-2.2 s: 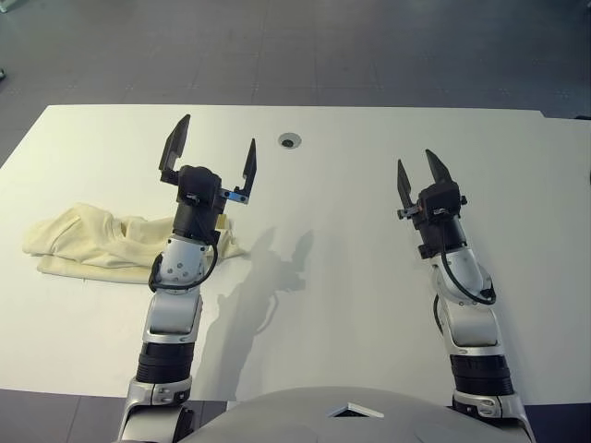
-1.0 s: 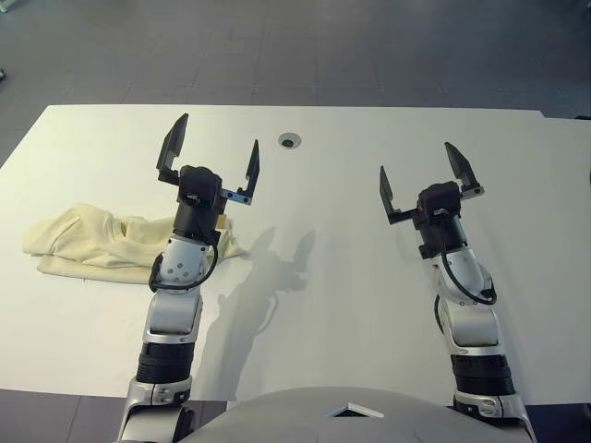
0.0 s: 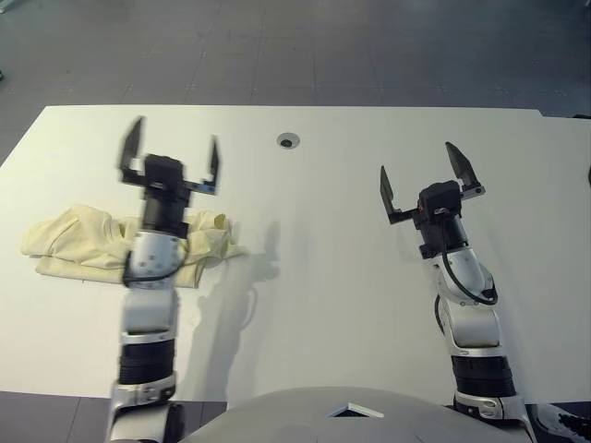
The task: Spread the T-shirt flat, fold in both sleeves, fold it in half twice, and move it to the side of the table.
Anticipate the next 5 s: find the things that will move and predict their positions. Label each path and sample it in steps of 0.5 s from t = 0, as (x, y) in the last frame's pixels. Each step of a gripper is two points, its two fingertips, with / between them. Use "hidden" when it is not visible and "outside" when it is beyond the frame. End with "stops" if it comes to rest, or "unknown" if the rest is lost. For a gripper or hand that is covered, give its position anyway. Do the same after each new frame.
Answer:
pale yellow T-shirt: (132, 246) (132, 246) (134, 246) (163, 252) (209, 261) (227, 265) (249, 268) (280, 270) (302, 273) (307, 278) (307, 278)
left gripper: (142, 116)/(214, 135) (35, 157)/(108, 178) (36, 192)/(97, 222) (77, 197)/(128, 232) (136, 207)/(176, 239) (158, 212)/(197, 244) (179, 212)/(217, 245) (193, 192)/(234, 230) (222, 167)/(253, 214) (251, 171)/(270, 222) (281, 199)/(287, 249)
right gripper: (382, 165)/(446, 141) (353, 201)/(408, 176) (288, 235)/(327, 200) (256, 254)/(287, 211) (256, 269)/(284, 221) (276, 278)/(293, 229) (303, 284)/(308, 233) (349, 278)/(351, 229) (376, 282)/(383, 231) (384, 289)/(395, 234) (370, 289)/(378, 237)

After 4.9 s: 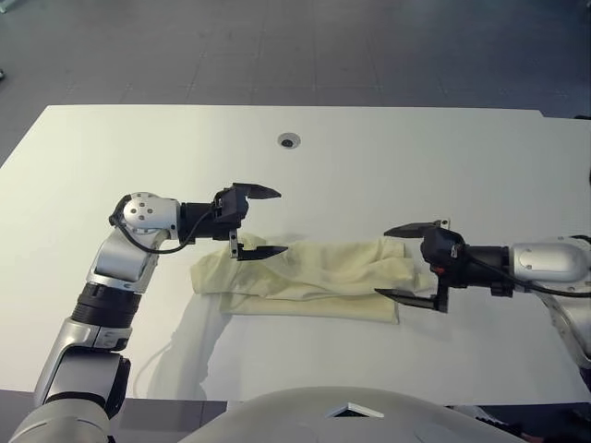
pale yellow T-shirt: (307, 278) (307, 278) (307, 278) (307, 278) (312, 280) (317, 284) (321, 286) (318, 284) (316, 282) (314, 272) (316, 250)
left gripper: (282, 196)/(288, 248) (281, 211)/(284, 252) (281, 211)/(284, 259) (278, 205)/(281, 256) (292, 213)/(292, 263) (310, 225)/(305, 272) (324, 236)/(315, 277) (316, 242)/(311, 269) (309, 249)/(306, 261) (296, 233)/(295, 237) (273, 185)/(273, 190)
right gripper: (374, 290)/(383, 234) (355, 285)/(358, 251) (370, 285)/(372, 272) (370, 274)/(371, 266) (374, 294)/(375, 288) (380, 322)/(379, 316) (384, 344)/(382, 338) (383, 340)/(382, 334) (383, 336)/(382, 329) (384, 299)/(384, 292) (390, 212)/(392, 206)

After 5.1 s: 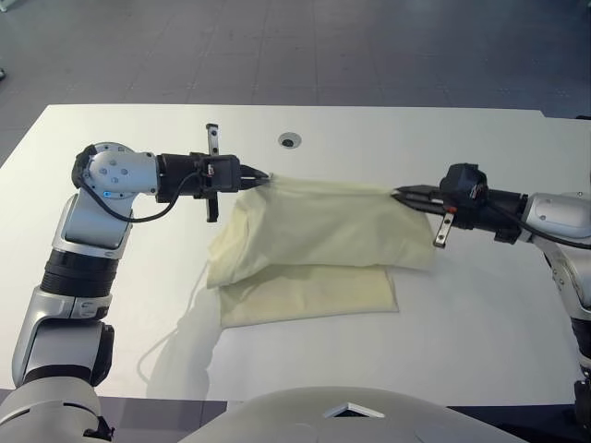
pale yellow T-shirt: (316, 246) (316, 206) (320, 140) (322, 107) (321, 142) (317, 218) (314, 279) (318, 269) (326, 166) (329, 87) (335, 84)
left gripper: (269, 175)/(269, 180) (248, 113)/(248, 117) (244, 57)/(244, 62) (237, 46)/(237, 52) (232, 117)/(231, 122) (235, 233)/(234, 237) (237, 328)/(236, 333) (243, 305)/(242, 309) (247, 115)/(246, 119) (235, 10)/(236, 15) (237, 40)/(237, 45)
right gripper: (391, 195)/(393, 189) (392, 122)/(394, 115) (396, 39)/(398, 32) (397, 5)/(399, 1) (386, 71)/(386, 66) (392, 223)/(391, 215) (402, 342)/(400, 336) (406, 309)/(406, 303) (419, 94)/(422, 89) (422, 0)/(423, 0) (421, 0)/(423, 0)

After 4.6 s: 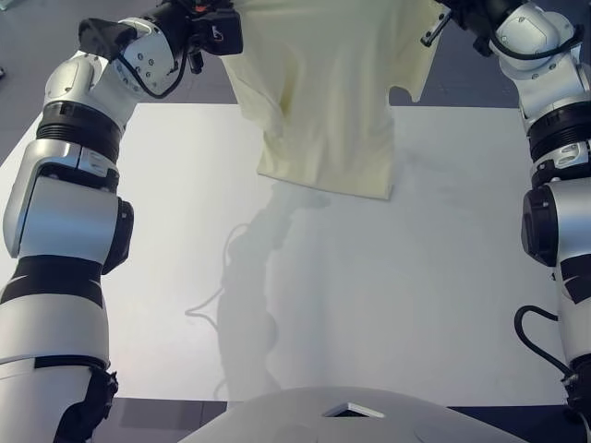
pale yellow T-shirt: (329, 78) (336, 85) (338, 126) (340, 197) (331, 235) (321, 263) (316, 275) (315, 276) (315, 273) (327, 275) (336, 279)
left gripper: (233, 3)/(234, 8) (238, 49)/(238, 54) (227, 122)/(227, 126) (222, 201)/(221, 206) (229, 264)/(224, 277) (240, 322)/(230, 345) (242, 316)/(234, 338) (239, 268)/(235, 280) (230, 245)/(230, 250) (221, 274)/(220, 277) (215, 263)/(215, 273)
right gripper: (421, 0)/(423, 0) (421, 0)/(423, 0) (440, 37)/(440, 26) (438, 176)/(435, 167) (430, 263)/(425, 247) (421, 336)/(414, 313) (409, 345)/(404, 312) (395, 311)/(395, 268) (395, 287)/(399, 238) (424, 289)/(432, 240) (440, 287)/(454, 236)

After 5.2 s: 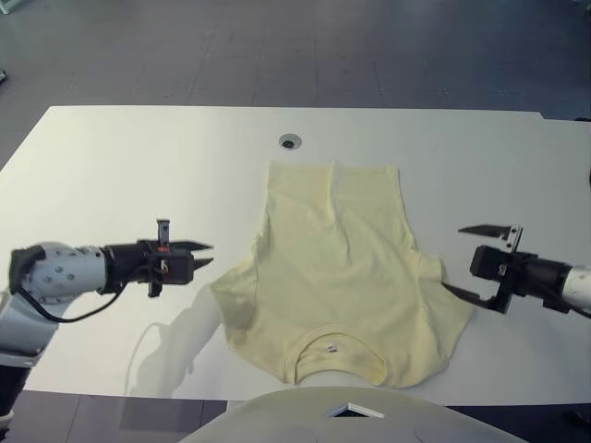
pale yellow T-shirt: (337, 281) (337, 281) (337, 280) (338, 277) (336, 270) (332, 267) stops
left gripper: (213, 246)/(213, 259) (259, 154)/(268, 188) (278, 139)/(292, 183) (277, 142)/(286, 188) (269, 134)/(281, 181) (255, 113)/(279, 156) (194, 158)/(236, 186) (186, 257)/(221, 266) (201, 287)/(221, 291) (209, 286)/(223, 288) (212, 284)/(219, 285)
right gripper: (441, 282)/(458, 231) (406, 205)/(432, 156) (378, 175)/(405, 136) (386, 178)/(412, 139) (391, 169)/(421, 131) (390, 152)/(431, 115) (404, 188)/(450, 162) (401, 211)/(448, 190) (398, 217)/(446, 195) (396, 219)/(444, 196) (395, 221)/(442, 197)

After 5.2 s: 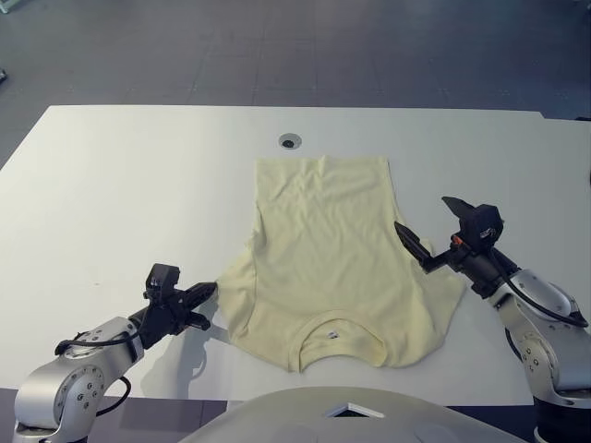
left gripper: (213, 283)/(217, 284) (227, 246)/(231, 248) (290, 265)/(295, 270) (303, 272)/(312, 286) (286, 277)/(299, 303) (268, 282)/(286, 320) (254, 286)/(275, 334) (255, 290)/(276, 338) (254, 287)/(275, 336) (254, 287)/(275, 336) (241, 246)/(265, 304)
right gripper: (394, 221)/(441, 197) (394, 221)/(441, 198) (394, 222)/(441, 199) (394, 228)/(439, 207) (413, 250)/(447, 234) (432, 271)/(455, 262) (446, 286)/(460, 282) (444, 273)/(452, 271) (386, 269)/(393, 265) (351, 281)/(357, 276) (388, 246)/(414, 224)

